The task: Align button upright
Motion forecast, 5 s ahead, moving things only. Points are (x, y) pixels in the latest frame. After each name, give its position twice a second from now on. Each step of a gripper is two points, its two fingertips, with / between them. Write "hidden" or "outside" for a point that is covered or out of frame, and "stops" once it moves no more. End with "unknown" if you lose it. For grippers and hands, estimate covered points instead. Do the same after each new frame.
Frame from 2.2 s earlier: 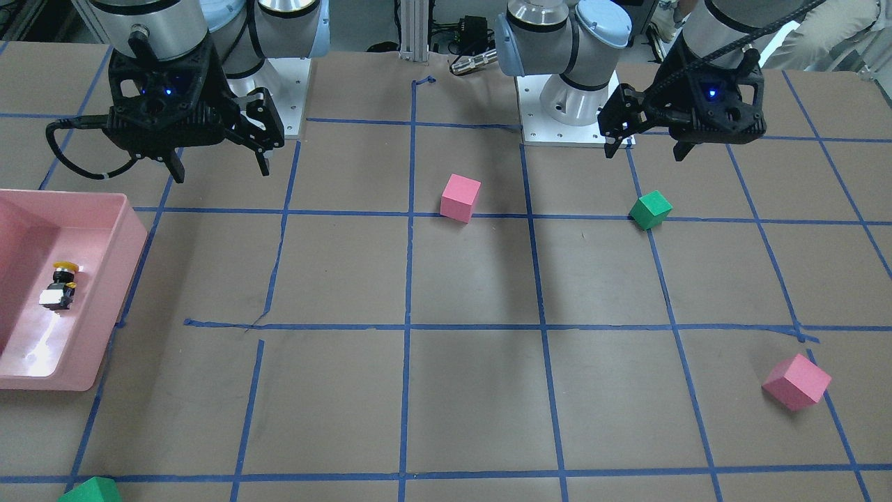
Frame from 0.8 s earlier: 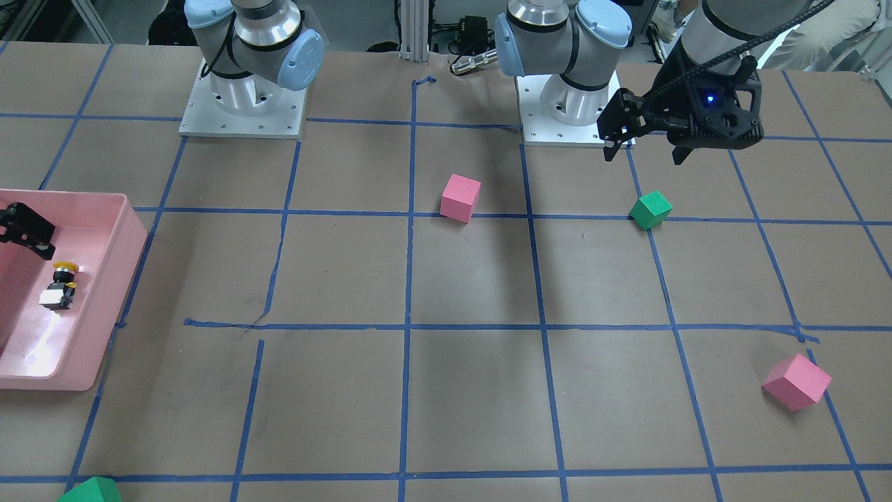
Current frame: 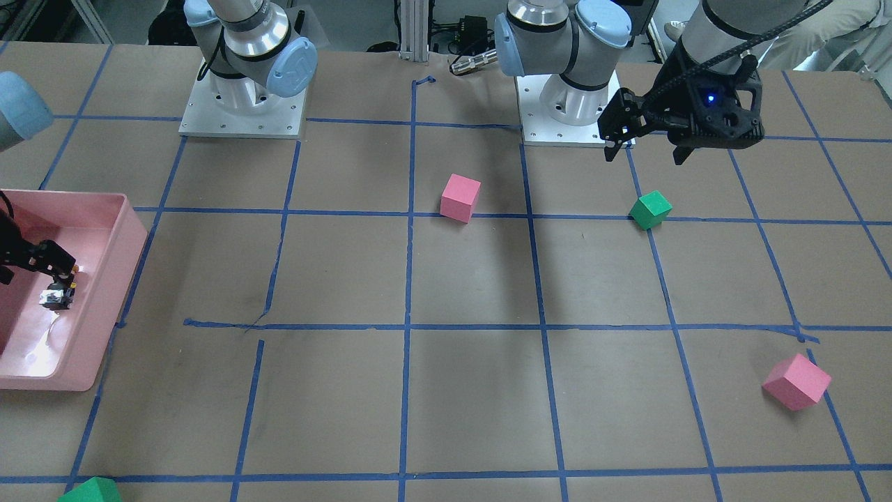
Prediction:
yellow-capped push button: (59, 287) (59, 287) (59, 287) (59, 287) (59, 287) (59, 287) (55, 285) (48, 281) (46, 278) (59, 280) (132, 289)
robot's right gripper: (70, 283)/(15, 280) (79, 288)/(26, 287) (81, 289)/(28, 289) (82, 293)/(28, 293) (83, 297)/(30, 297) (84, 297)/(33, 297) (72, 299)/(49, 299) (68, 296)/(45, 297) (51, 289)/(26, 290) (63, 294)/(35, 295) (202, 307)/(175, 305)

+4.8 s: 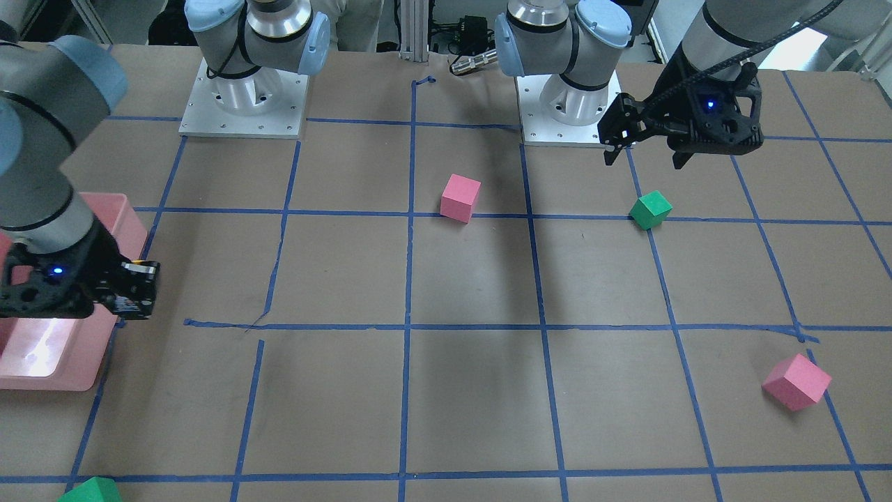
yellow-capped push button: (132, 289) hidden hidden hidden hidden hidden hidden (418, 294) stops
robot's left gripper: (673, 164)/(609, 161) (673, 164)/(610, 161) (673, 164)/(610, 161) (673, 164)/(610, 161) (673, 165)/(610, 162) (673, 164)/(610, 161) (673, 166)/(610, 163) (673, 173)/(610, 170) (667, 186)/(607, 184) (669, 224)/(609, 221) (654, 262)/(591, 256)
robot's right gripper: (148, 306)/(120, 306) (304, 298)/(278, 298) (395, 304)/(372, 308) (429, 303)/(408, 306) (432, 303)/(411, 306) (431, 303)/(410, 304) (437, 300)/(403, 302) (432, 293)/(379, 296) (327, 236)/(263, 240) (261, 174)/(185, 178) (252, 164)/(175, 168)

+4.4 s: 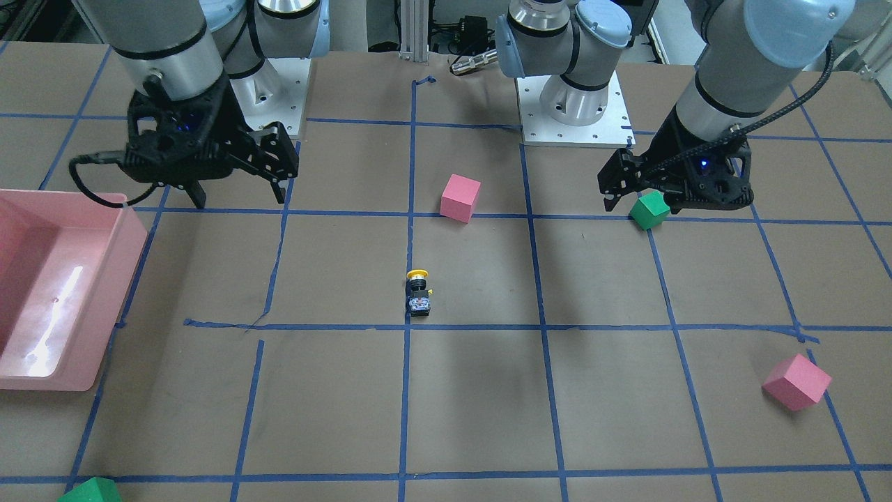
robot's left gripper: (670, 219)/(610, 216) (660, 255)/(597, 250) (570, 287)/(507, 278) (473, 266)/(417, 260) (450, 266)/(399, 264) (445, 275)/(398, 275) (439, 277)/(395, 278) (423, 281)/(402, 281) (410, 277)/(389, 280) (412, 271)/(397, 285) (402, 262)/(392, 280)
robot's right gripper: (267, 181)/(192, 185) (254, 164)/(177, 168) (243, 163)/(164, 167) stops

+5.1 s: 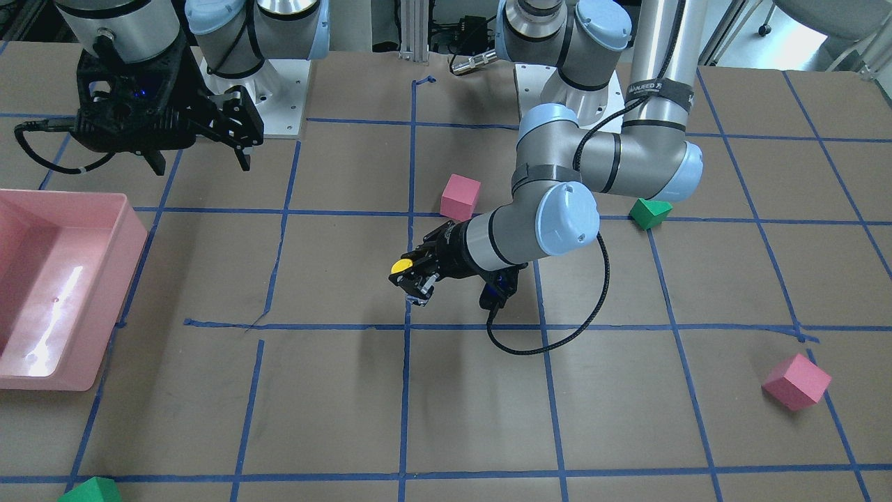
robot's left gripper: (397, 259)/(387, 278) (384, 256)/(376, 275) (392, 264)/(386, 285) (398, 266)/(392, 287) (402, 262)/(393, 293) (428, 263)/(416, 310) (500, 281)/(483, 325) (642, 270)/(598, 298) (717, 223)/(658, 243) (708, 207)/(639, 207) (698, 191)/(628, 185)

